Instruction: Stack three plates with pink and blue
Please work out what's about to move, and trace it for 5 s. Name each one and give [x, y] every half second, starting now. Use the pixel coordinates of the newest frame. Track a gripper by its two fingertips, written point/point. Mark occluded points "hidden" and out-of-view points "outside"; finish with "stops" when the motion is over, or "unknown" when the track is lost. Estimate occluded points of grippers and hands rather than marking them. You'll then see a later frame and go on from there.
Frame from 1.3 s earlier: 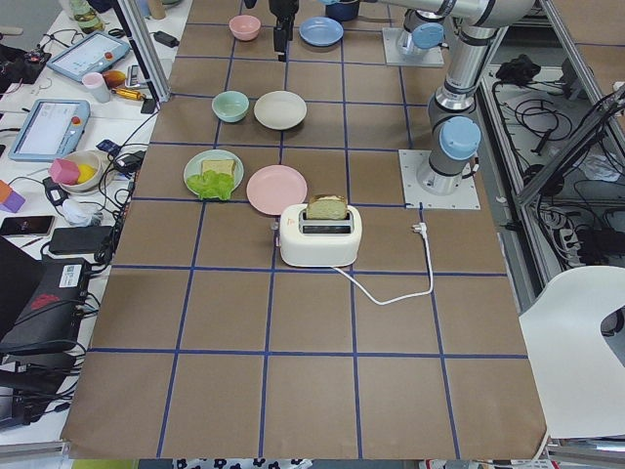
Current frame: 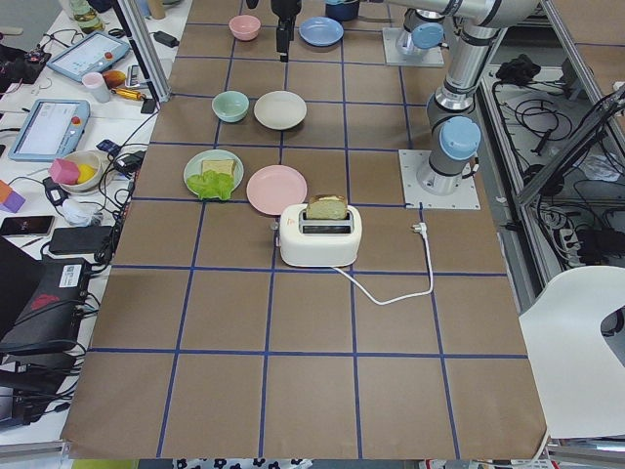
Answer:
pink plate: [276, 190] [276, 190] [276, 190] [276, 190] [276, 185] [273, 172] [272, 159] [274, 141] [277, 124] [279, 108] [279, 108]
left gripper: [284, 62]/[284, 56] [281, 84]/[281, 77] [279, 114]/[278, 108] [276, 150]/[275, 145] [274, 166]/[273, 161] [274, 151]/[273, 147] [275, 135]/[274, 131] [275, 117]/[275, 113] [276, 99]/[275, 94] [276, 82]/[276, 76] [275, 67]/[275, 62]

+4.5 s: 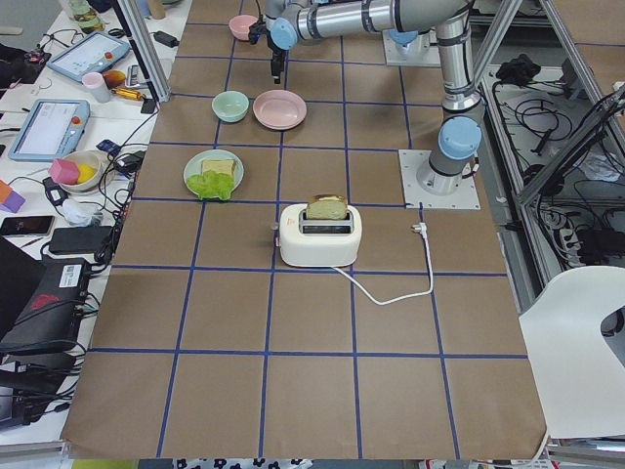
blue plate: hidden hidden hidden [277, 72] [279, 92] [279, 99] [279, 106] stops
left gripper: [276, 83]/[276, 77] [275, 69]/[275, 63] [274, 54]/[274, 49] [272, 48]/[272, 43] stops
right gripper: outside outside outside [286, 56]/[286, 52] [289, 76]/[289, 72] [286, 76]/[286, 71] [282, 75]/[282, 69] outside outside outside outside

